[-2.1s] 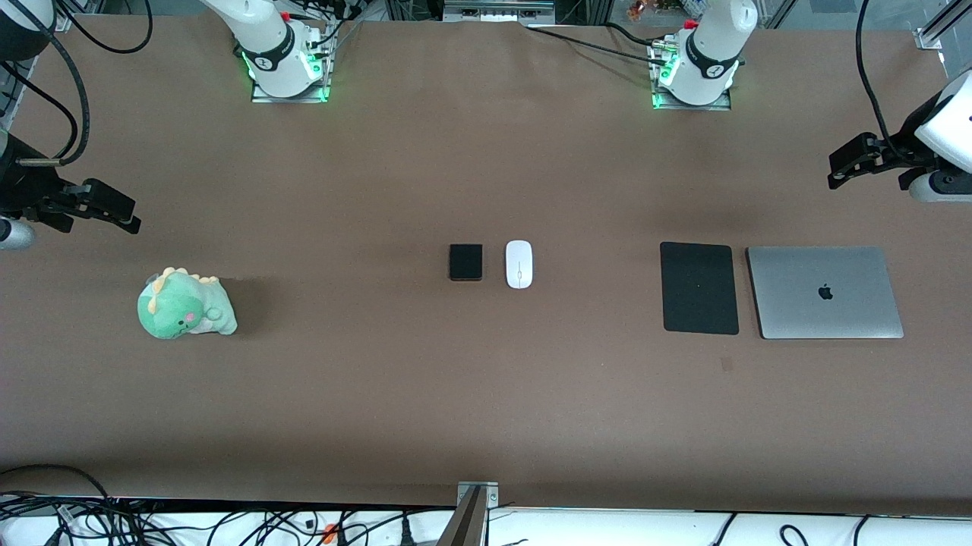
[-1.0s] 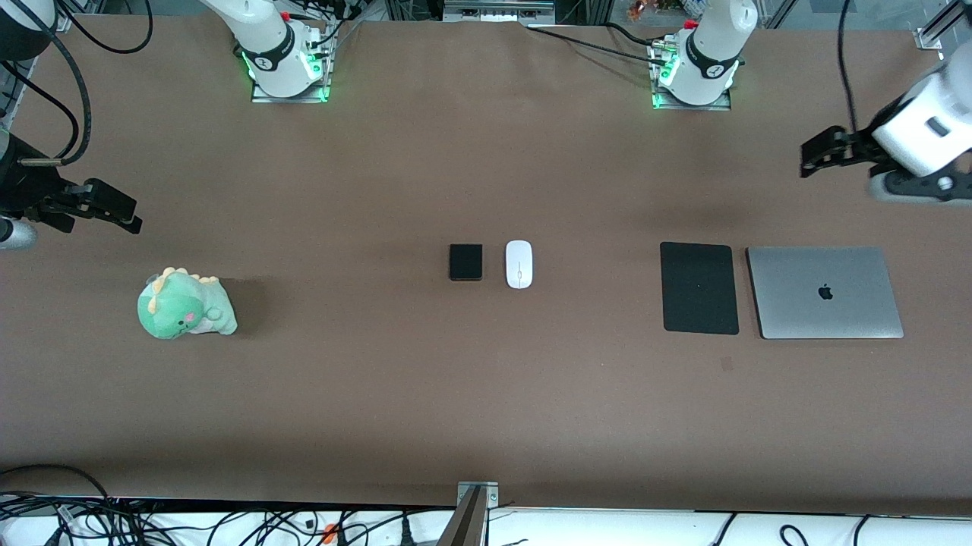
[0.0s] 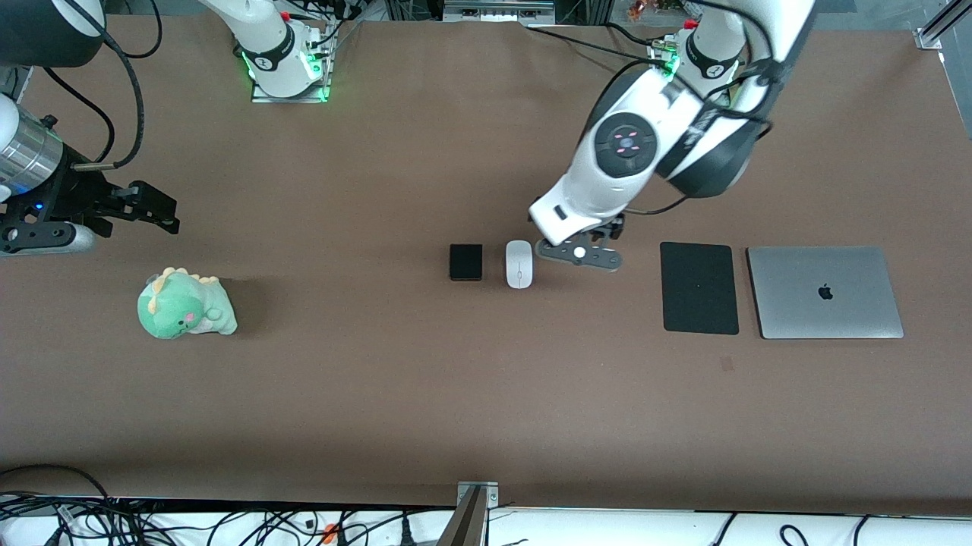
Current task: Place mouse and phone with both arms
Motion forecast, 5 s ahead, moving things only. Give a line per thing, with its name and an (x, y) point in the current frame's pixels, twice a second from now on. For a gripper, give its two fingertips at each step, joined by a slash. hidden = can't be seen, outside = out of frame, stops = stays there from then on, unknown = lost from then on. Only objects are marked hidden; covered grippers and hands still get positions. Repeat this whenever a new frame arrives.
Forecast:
white computer mouse: (519, 264) (519, 264) (519, 264) (519, 264) (525, 270) hidden (713, 291) (700, 296) stops
robot's left gripper: (547, 225)/(594, 234) (504, 257)/(546, 261) (497, 262)/(536, 267) (499, 263)/(533, 267) (539, 278)/(567, 278) (678, 293)/(708, 296) (689, 297)/(716, 302) (686, 299)/(711, 303) (681, 299)/(717, 304) (717, 303)/(762, 309) (731, 279)/(783, 286)
robot's right gripper: (114, 232)/(174, 229) (119, 232)/(180, 229) (123, 234)/(184, 230) (145, 234)/(207, 227) (143, 232)/(204, 229) (164, 219)/(224, 216) (242, 240)/(298, 236) (356, 259)/(403, 264) (422, 275)/(464, 280) (448, 267)/(487, 268) (447, 264)/(486, 264)

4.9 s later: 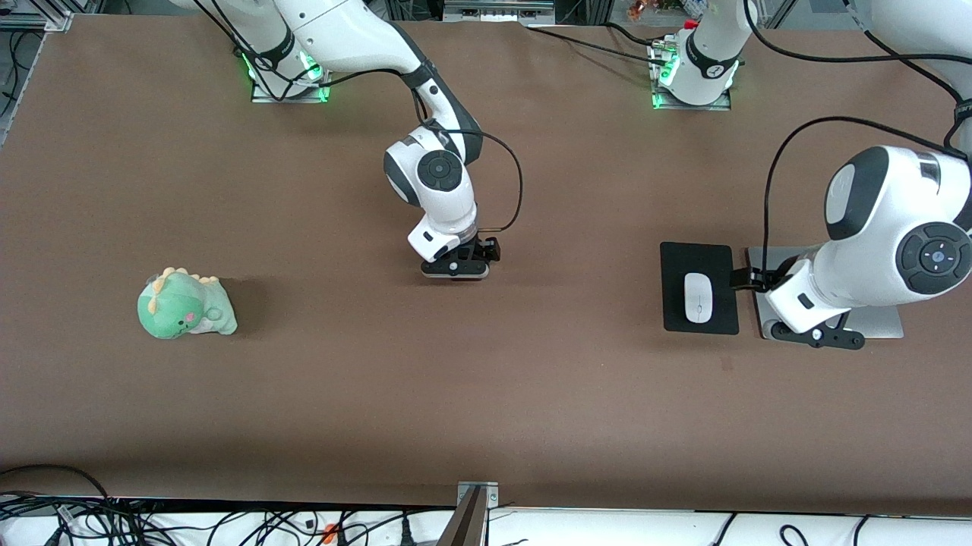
small black folded phone: (466, 261) (466, 261) (466, 261) (466, 262) (465, 263) (457, 268) (423, 283) (352, 297) (296, 300) (287, 299) (286, 299)
robot's left gripper: (735, 283)/(787, 290) (751, 257)/(810, 263) (799, 210)/(866, 221) (824, 175)/(897, 185) (808, 158)/(872, 170) (828, 172)/(890, 182) (825, 184)/(887, 193) (835, 193)/(895, 200) stops
robot's right gripper: (447, 264)/(486, 264) (447, 262)/(485, 261) (446, 262)/(483, 261) (450, 263)/(481, 262) (450, 263)/(481, 262) (442, 268)/(474, 266) (408, 286)/(440, 283) (334, 302)/(368, 299) (278, 298)/(311, 297) (268, 299)/(300, 298) (261, 302)/(301, 300)

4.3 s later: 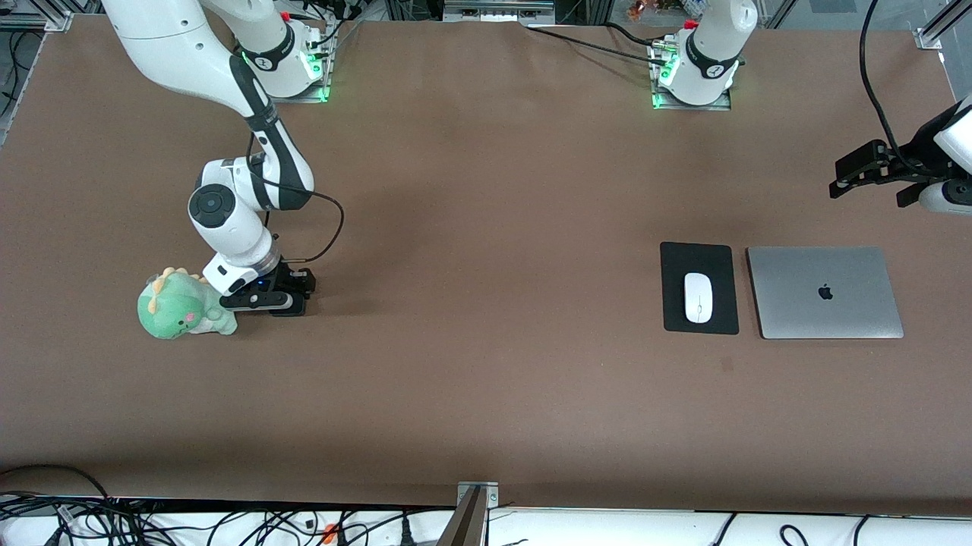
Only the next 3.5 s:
robot's left gripper: (833, 192)/(895, 200) (833, 191)/(895, 199) (827, 190)/(892, 198) (817, 189)/(881, 199) (817, 189)/(882, 199) (816, 189)/(881, 198) (817, 186)/(881, 196) (816, 181)/(881, 191)
robot's right gripper: (272, 297)/(305, 296) (264, 300)/(301, 298) (258, 303)/(299, 303) (217, 293)/(262, 291) (150, 241)/(200, 238) (114, 215)/(168, 213) (81, 213)/(139, 212) (56, 219)/(117, 219)

